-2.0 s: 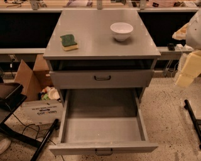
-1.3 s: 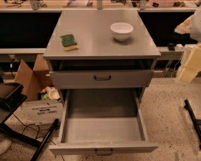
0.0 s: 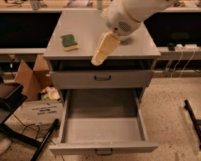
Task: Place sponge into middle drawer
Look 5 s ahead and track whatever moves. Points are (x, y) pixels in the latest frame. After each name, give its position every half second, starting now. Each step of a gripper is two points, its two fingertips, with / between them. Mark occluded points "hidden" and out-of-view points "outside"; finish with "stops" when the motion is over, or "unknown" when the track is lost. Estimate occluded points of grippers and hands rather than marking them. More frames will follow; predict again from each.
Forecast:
robot gripper: (95, 63)/(95, 57) (86, 62)/(87, 55) (79, 62)/(80, 56) (71, 62)/(73, 55) (61, 57)/(63, 50) (54, 55)/(58, 48) (51, 55)/(54, 48) (55, 52)/(59, 44) (60, 49)/(63, 41) (60, 49)/(62, 43) (60, 49)/(62, 44)

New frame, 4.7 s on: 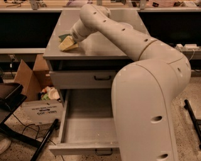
green and yellow sponge: (68, 42) (69, 42) (78, 48) (91, 55) (104, 63) (117, 81) (122, 104) (122, 116) (117, 105) (115, 101) (117, 103)
robot gripper: (60, 49)/(62, 43) (61, 49)/(62, 44) (69, 55)/(71, 50) (82, 64)/(84, 58) (95, 73)/(96, 67) (108, 92)/(109, 84) (113, 113)/(114, 105) (113, 123)/(114, 115) (108, 110)/(109, 103) (106, 105)/(108, 99) (109, 108)/(111, 101)

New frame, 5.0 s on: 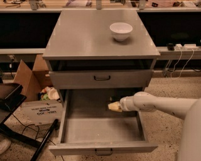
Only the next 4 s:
green and yellow sponge: (117, 103) (118, 112) (118, 117) (117, 120) (116, 124) (116, 124) (116, 128) (115, 132) (115, 132)
robot gripper: (109, 108)/(111, 101) (111, 117)/(112, 110) (111, 122)/(111, 114) (110, 125)/(111, 117) (109, 128)/(110, 120) (109, 128)/(110, 120) (109, 130)/(110, 122) (108, 133)/(110, 125) (107, 138)/(109, 129)

